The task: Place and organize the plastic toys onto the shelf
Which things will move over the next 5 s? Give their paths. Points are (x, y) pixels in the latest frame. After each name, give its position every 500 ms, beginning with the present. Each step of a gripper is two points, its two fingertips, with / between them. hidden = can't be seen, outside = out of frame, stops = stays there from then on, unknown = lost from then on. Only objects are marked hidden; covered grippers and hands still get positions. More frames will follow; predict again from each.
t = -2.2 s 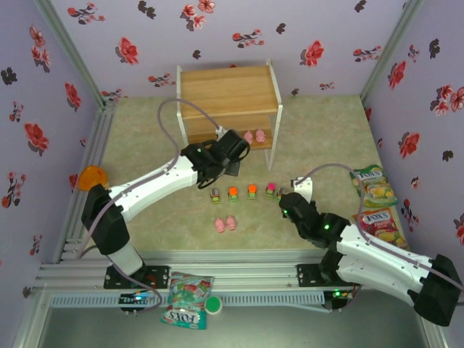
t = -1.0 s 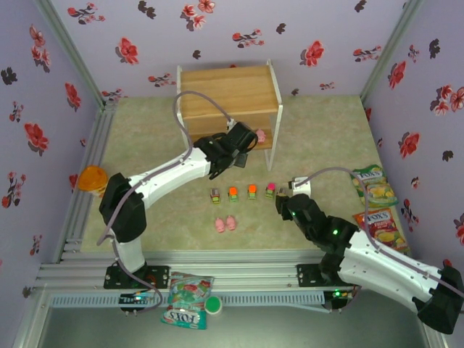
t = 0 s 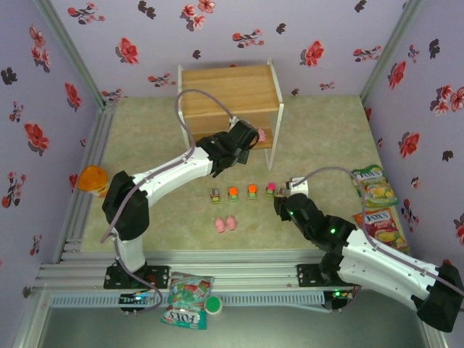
robot's left gripper: (231, 144)/(240, 146) (230, 144)/(240, 147) (230, 143)/(242, 146) (230, 143)/(243, 146) (228, 142)/(242, 146) (220, 148)/(234, 152) (207, 164)/(221, 167) (191, 181)/(206, 185) (185, 189)/(200, 194) stops
robot's right gripper: (279, 196)/(290, 194) (279, 196)/(290, 194) (278, 196)/(290, 194) (278, 196)/(290, 194) (278, 196)/(290, 194) (278, 196)/(289, 194) (272, 201)/(284, 198) (255, 205)/(266, 202) (234, 214)/(245, 211) (227, 225)/(239, 221) (226, 227)/(238, 223)

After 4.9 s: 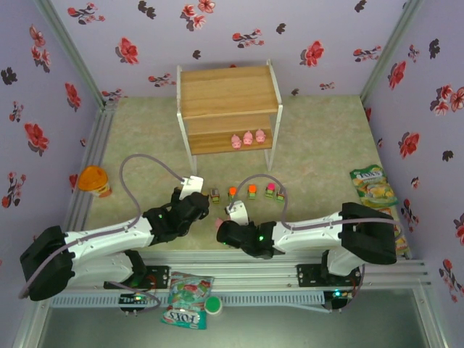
robot's right gripper: (226, 227)/(238, 223) (227, 228)/(238, 225) (228, 229)/(239, 225) (229, 229)/(240, 226) (234, 227)/(240, 225) (237, 225)/(244, 223) (237, 226)/(245, 223) (236, 224)/(246, 220) (234, 225)/(244, 221) (232, 223)/(243, 219) (231, 219)/(242, 216)

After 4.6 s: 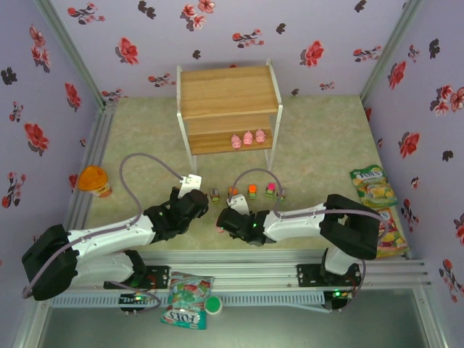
robot's right gripper: (233, 222)/(244, 218) (232, 219)/(243, 216) (235, 220)/(246, 217) (236, 219)/(247, 216) (237, 220)/(248, 218) (237, 221)/(246, 219) (240, 218)/(246, 216) (235, 195)/(241, 193) (228, 164)/(235, 163) (224, 149)/(230, 149) (222, 144)/(229, 144)

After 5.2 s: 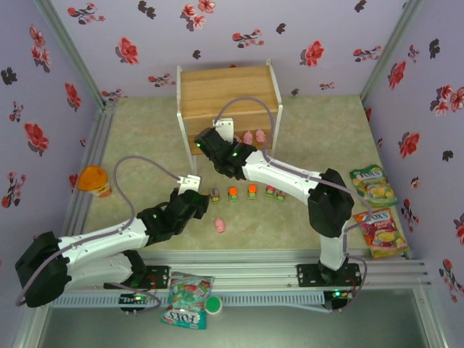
robot's left gripper: (188, 190)/(204, 194) (188, 190)/(204, 194) (188, 190)/(204, 194) (188, 191)/(205, 195) (188, 191)/(205, 195) (188, 191)/(205, 195) (188, 191)/(205, 195) (190, 193)/(206, 197) (196, 204)/(213, 210) (201, 208)/(219, 211) (206, 215)/(223, 216)
robot's right gripper: (221, 142)/(228, 142) (222, 142)/(228, 142) (220, 143)/(230, 143) (220, 143)/(230, 142) (219, 143)/(230, 142) (219, 142)/(231, 141) (227, 149)/(239, 148) (241, 168)/(253, 167) (257, 182)/(269, 180) (263, 192)/(277, 188) (267, 196)/(281, 192)

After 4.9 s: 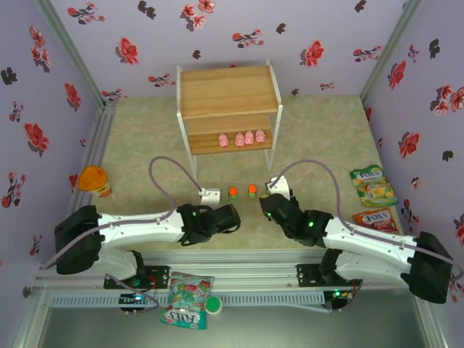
robot's left gripper: (206, 214)/(223, 215) (209, 222)/(225, 223) (213, 228)/(230, 229) (215, 227)/(228, 228) (213, 228)/(224, 228) (208, 227)/(220, 228) (206, 225)/(220, 227) (208, 223)/(220, 225) (209, 223)/(217, 225) (211, 211)/(219, 213) (209, 190)/(218, 191)

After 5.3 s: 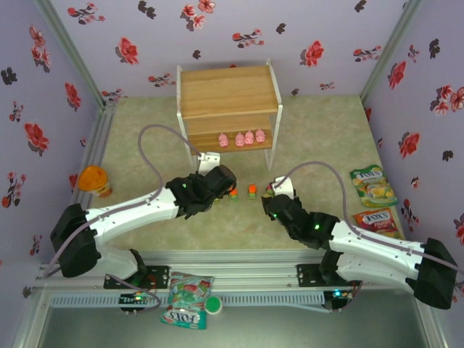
robot's left gripper: (206, 175)/(214, 176) (206, 156)/(215, 157) (206, 145)/(214, 146) (207, 141)/(215, 142) (204, 140)/(213, 141) (203, 140)/(214, 141) (202, 140)/(214, 141) (202, 139)/(215, 140) (206, 145)/(220, 146) (200, 161)/(215, 164) (197, 173)/(212, 176)
robot's right gripper: (268, 195)/(282, 191) (268, 194)/(282, 191) (267, 195)/(281, 191) (266, 195)/(280, 191) (266, 195)/(280, 191) (266, 195)/(280, 191) (266, 196)/(280, 192) (266, 196)/(280, 192) (267, 195)/(282, 190) (273, 195)/(290, 194) (280, 196)/(298, 198)

